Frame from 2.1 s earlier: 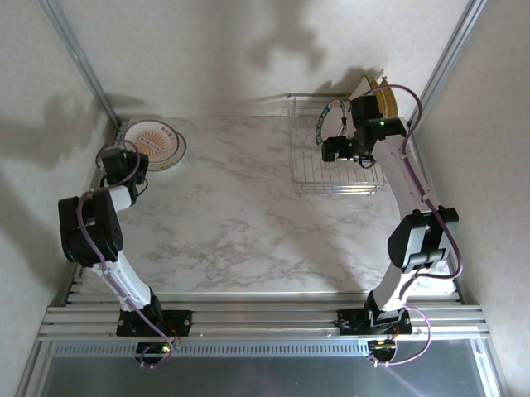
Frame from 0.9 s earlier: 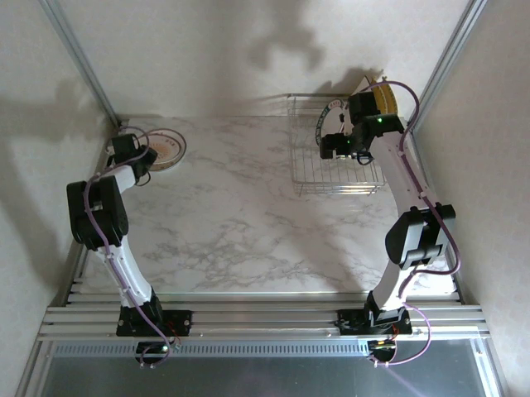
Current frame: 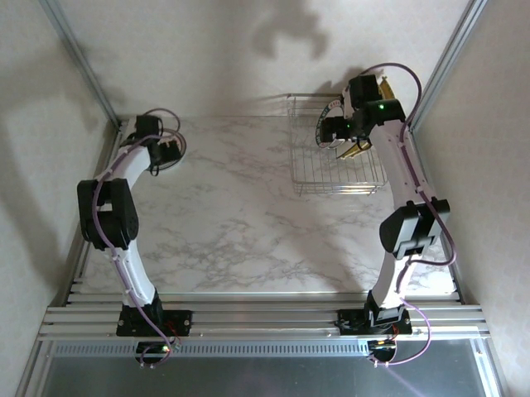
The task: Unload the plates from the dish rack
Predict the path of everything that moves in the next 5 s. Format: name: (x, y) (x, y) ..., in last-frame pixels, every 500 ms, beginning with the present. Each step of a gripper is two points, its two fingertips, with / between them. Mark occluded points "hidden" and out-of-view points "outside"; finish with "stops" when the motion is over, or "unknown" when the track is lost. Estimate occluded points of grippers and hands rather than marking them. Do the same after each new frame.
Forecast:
green-rimmed white plate: (330, 124) (330, 124) (330, 124) (330, 124) (330, 124) (329, 124) (333, 121) (330, 126) (312, 159) (298, 166) (286, 164)
robot's left gripper: (146, 162)/(172, 153) (161, 138)/(191, 135) (168, 144)/(197, 141) (171, 147)/(200, 144) (171, 146)/(200, 144) (173, 152)/(202, 150) (172, 153)/(201, 151) (176, 159)/(205, 157) (185, 162)/(215, 161) (190, 162)/(219, 161) (194, 163)/(222, 163)
robot's right gripper: (327, 136)/(358, 135) (323, 124)/(351, 121) (321, 122)/(346, 119) (329, 116)/(349, 116) (330, 117)/(342, 118) (337, 119)/(338, 119) (341, 114)/(343, 114) (342, 115)/(344, 115) (329, 164)/(331, 164) (310, 172)/(311, 172) (301, 168)/(302, 168)

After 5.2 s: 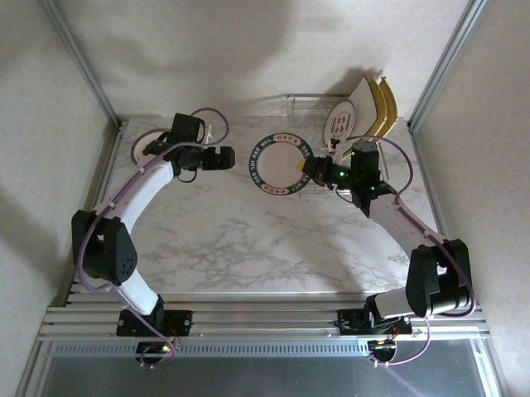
green-rimmed white plate: (282, 164) (279, 158) (277, 153) (275, 147) (273, 150) (224, 132) (189, 132) (163, 137) (157, 151) (155, 146) (153, 148)
robot's left gripper: (204, 160)/(231, 159) (237, 155)/(252, 151) (250, 153)/(255, 150) (256, 154)/(256, 154) (255, 156)/(255, 155) (210, 145)/(210, 144) (176, 145)/(177, 144) (153, 152)/(153, 151) (150, 166)/(150, 166) (148, 161)/(148, 160) (145, 160)/(147, 155)
robot's right gripper: (299, 166)/(300, 167) (295, 162)/(296, 163) (292, 157)/(293, 158) (291, 150)/(291, 151) (287, 144)/(300, 156) (324, 156)/(352, 161) (343, 175)/(376, 175) (344, 180)/(376, 179) (341, 177)/(372, 176) (339, 171)/(369, 170) (338, 169)/(369, 168)

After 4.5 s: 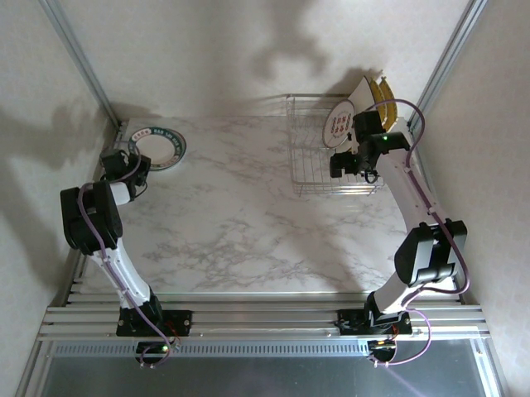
robot's left gripper: (148, 161)/(148, 160) (145, 160)/(147, 155) (142, 162)/(152, 149) (134, 161)/(156, 146) (169, 141)/(200, 138) (178, 156)/(208, 156) (183, 162)/(212, 163) (178, 161)/(207, 161) stops
robot's right gripper: (339, 171)/(369, 170) (338, 169)/(369, 168) (337, 168)/(368, 167) (339, 167)/(370, 166) (340, 150)/(372, 150) (330, 130)/(360, 128) (326, 125)/(354, 122) (327, 123)/(353, 122) (330, 121)/(346, 122) (338, 123)/(341, 123) (341, 119)/(344, 119)

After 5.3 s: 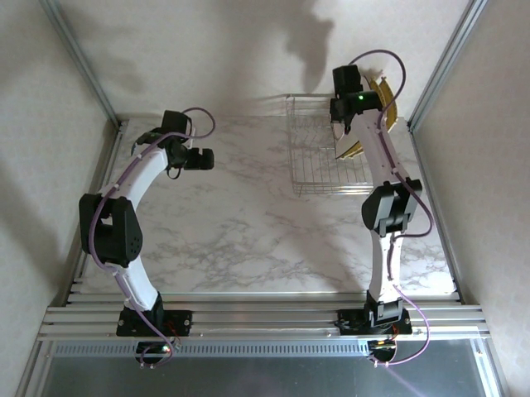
round plate with red characters: (342, 117) (329, 136) (315, 154) (301, 163) (286, 156) (272, 151) (267, 149) (265, 145) (239, 140) (187, 137) (154, 141)
robot's left gripper: (180, 163)/(208, 163) (183, 165)/(211, 165) (193, 167)/(221, 167) (194, 166)/(222, 166) (229, 162)/(247, 158) (242, 156)/(252, 151) (248, 154)/(251, 152) (250, 152)/(250, 152) (233, 150)/(233, 149) (166, 151)/(166, 150) (144, 155)/(144, 154)
robot's right gripper: (347, 113)/(350, 113) (349, 120)/(352, 120) (335, 162)/(338, 162) (311, 169)/(312, 170) (301, 167)/(302, 168) (282, 158)/(283, 159) (278, 156)/(279, 157) (275, 148)/(283, 156) (304, 138)/(329, 145) (337, 154)/(368, 155) (335, 160)/(365, 160)

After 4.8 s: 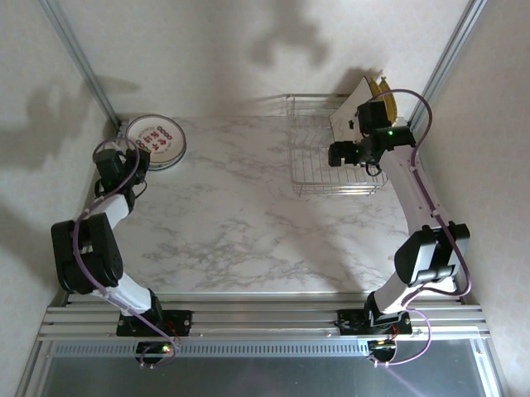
robot's left gripper: (146, 154)/(146, 153) (145, 156)/(146, 155) (145, 158)/(146, 157) (143, 160)/(149, 151) (147, 165)/(158, 156) (135, 169)/(155, 158) (163, 149)/(193, 144) (179, 158)/(209, 157) (182, 156)/(213, 157) stops
robot's right gripper: (337, 159)/(367, 159) (333, 160)/(363, 160) (330, 160)/(359, 160) (328, 156)/(357, 157) (328, 155)/(358, 155) (331, 157)/(362, 157) (336, 157)/(367, 157) (344, 130)/(375, 131) (345, 121)/(375, 122) (347, 120)/(377, 120) (349, 118)/(380, 118)

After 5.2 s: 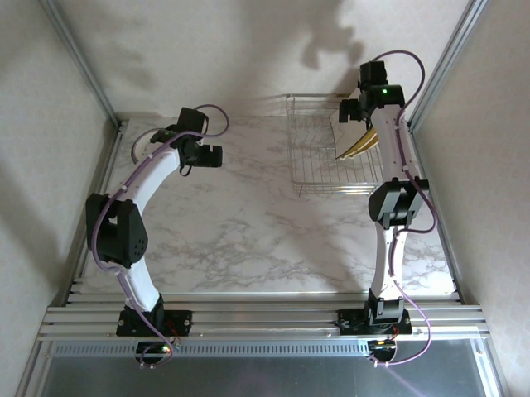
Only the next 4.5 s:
square white plate: (354, 118) (354, 118) (351, 117) (348, 115) (345, 113) (345, 113) (349, 123) (344, 128) (339, 134) (334, 139)
robot's left gripper: (186, 158)/(215, 159) (186, 157)/(215, 158) (185, 157)/(215, 158) (186, 158)/(215, 159) (187, 158)/(216, 159) (187, 158)/(216, 159) (188, 161)/(216, 162) (190, 162)/(218, 163) (194, 161)/(222, 163) (200, 162)/(228, 165)
robot's right gripper: (348, 116)/(378, 116) (347, 116)/(377, 116) (352, 111)/(373, 113) (357, 110)/(367, 111) (359, 110)/(360, 110) (359, 111)/(361, 111) (364, 117)/(365, 117) (373, 115)/(375, 115) (378, 122)/(379, 122) (359, 142)/(361, 143)

